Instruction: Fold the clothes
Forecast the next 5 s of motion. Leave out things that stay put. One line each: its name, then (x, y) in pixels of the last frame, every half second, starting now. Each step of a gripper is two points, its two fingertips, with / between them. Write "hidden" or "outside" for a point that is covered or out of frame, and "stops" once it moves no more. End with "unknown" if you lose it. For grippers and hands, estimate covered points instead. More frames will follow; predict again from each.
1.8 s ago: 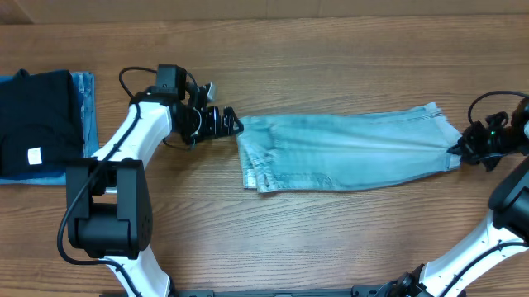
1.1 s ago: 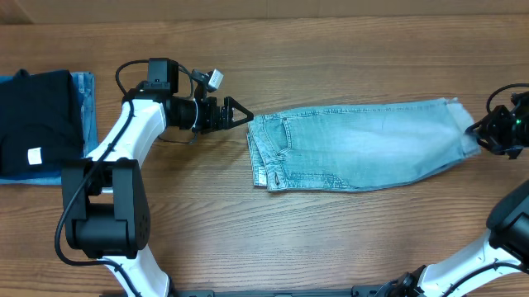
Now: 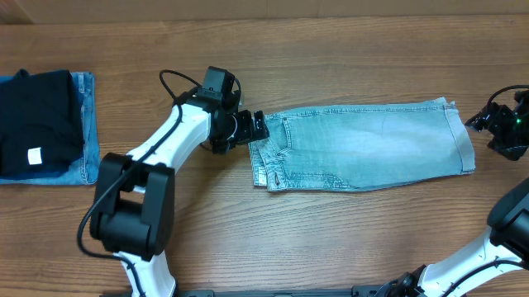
light blue denim shorts: (360, 145) (370, 146) (323, 130) (257, 99) (259, 103) (266, 113) (273, 122) (278, 129) stops
robot's left gripper: (236, 144)/(268, 134) (267, 147)/(281, 140) (212, 133)/(213, 132) (176, 131)/(177, 131) (163, 140)/(165, 139) (153, 136)/(155, 137) (158, 131)/(160, 132) (187, 125)/(188, 126) (183, 117)/(193, 124) (181, 117)/(195, 124) (180, 120)/(200, 128)
robot's right gripper: (470, 123)/(493, 144) (468, 124)/(490, 144) (468, 125)/(489, 145) (420, 109)/(443, 121) (359, 79)/(389, 85) (344, 85)/(372, 89) (343, 94)/(371, 99) (342, 105)/(370, 108) (366, 120)/(392, 131) (352, 128)/(376, 138) (362, 137)/(362, 138)

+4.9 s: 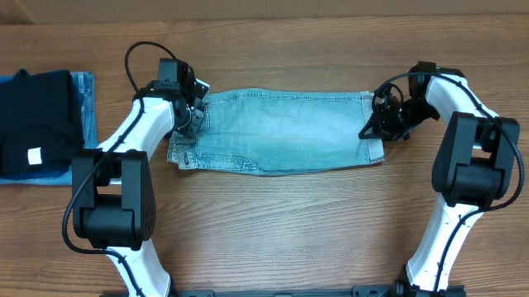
light blue denim shorts: (278, 131) (288, 130) (298, 130) (308, 129) (298, 128) (288, 128) (279, 128) (277, 129) (279, 129) (284, 131) (285, 131)
robot's left gripper: (181, 119)/(195, 125) (166, 98)/(204, 110) (153, 102)/(193, 109) (158, 107)/(197, 114) (123, 119)/(163, 112) (127, 119)/(167, 112) stops
robot's right gripper: (359, 137)/(360, 138) (369, 139)/(369, 139) (427, 118)/(428, 118) (358, 105)/(359, 105) (275, 115)/(276, 115) (255, 116)/(256, 116) (221, 139)/(243, 126) (287, 132)/(307, 126) (293, 134)/(311, 131) (306, 151)/(325, 150) (300, 152)/(321, 149)

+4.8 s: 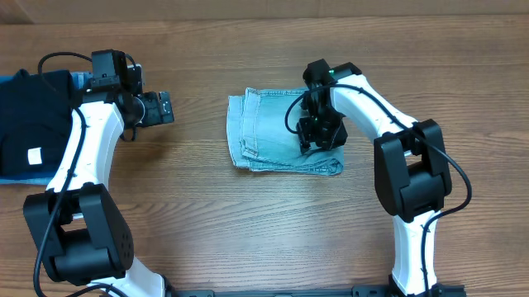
light blue denim shorts: (285, 131) (285, 131) (285, 131) (290, 151) (299, 178) (307, 181) (307, 181) (304, 182) (292, 184) (280, 186) (278, 186)
robot's left gripper: (131, 119)/(170, 111) (131, 118)/(170, 111) (138, 118)/(176, 110) (139, 119)/(177, 111) (139, 120)/(177, 112) (139, 120)/(177, 112) (139, 120)/(177, 112) (139, 120)/(177, 112) (139, 120)/(177, 112) (155, 132)/(190, 123) (213, 158)/(243, 155)
robot's right gripper: (301, 152)/(321, 150) (281, 95)/(310, 90) (246, 67)/(271, 62) (233, 113)/(257, 110) (234, 182)/(258, 174) (257, 120)/(289, 112) (381, 110)/(402, 117) (387, 180)/(404, 188) (353, 159)/(367, 165) (332, 160)/(347, 165) (334, 186)/(352, 193)

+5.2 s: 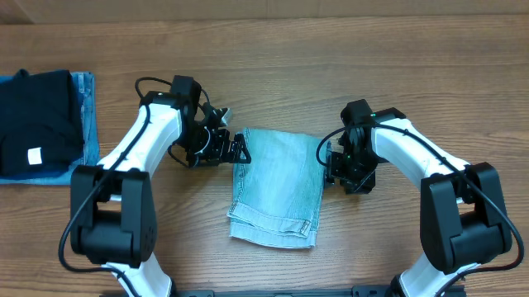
light blue denim shorts: (278, 186) (278, 187) (276, 187) (249, 165) (173, 107) (115, 83) (72, 88) (50, 96) (39, 101) (34, 106) (31, 109)
robot's left gripper: (220, 162)/(250, 159) (231, 177)/(258, 169) (247, 173)/(261, 169) (240, 170)/(241, 170) (131, 88)/(132, 88) (56, 74)/(58, 74) (36, 78)/(38, 78) outside outside outside outside
robot's right gripper: (324, 187)/(345, 193) (316, 182)/(334, 188) (302, 180)/(320, 185) (316, 183)/(334, 189) (337, 179)/(355, 186) stops

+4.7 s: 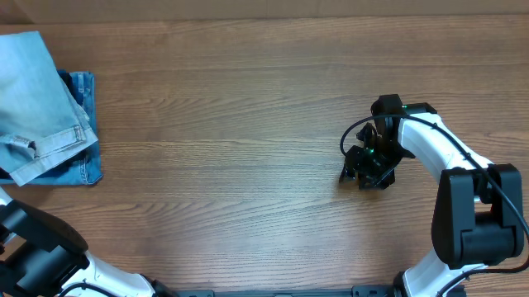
robot's left gripper: outside outside outside (146, 53)/(180, 54) (153, 67)/(195, 67) (125, 94)/(180, 103) (147, 150)/(194, 157) (162, 163)/(202, 166) (169, 177)/(206, 179) stops
robot's right gripper: (339, 182)/(357, 188) (339, 182)/(358, 189) (344, 179)/(351, 181) (340, 87)/(377, 92) (347, 77)/(387, 82) (388, 117)/(438, 122) (394, 162)/(444, 170) (394, 162)/(444, 170) (407, 190)/(459, 196) (395, 168)/(443, 167) (372, 167)/(415, 164)

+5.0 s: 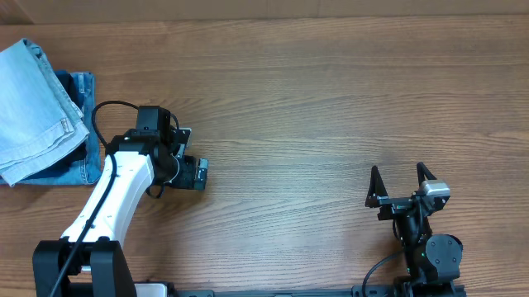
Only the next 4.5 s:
robot's left gripper: (168, 177)/(206, 179) (168, 177)/(206, 179) (168, 176)/(206, 178) (153, 163)/(197, 169) (137, 165)/(186, 168) (148, 171)/(194, 177) stops

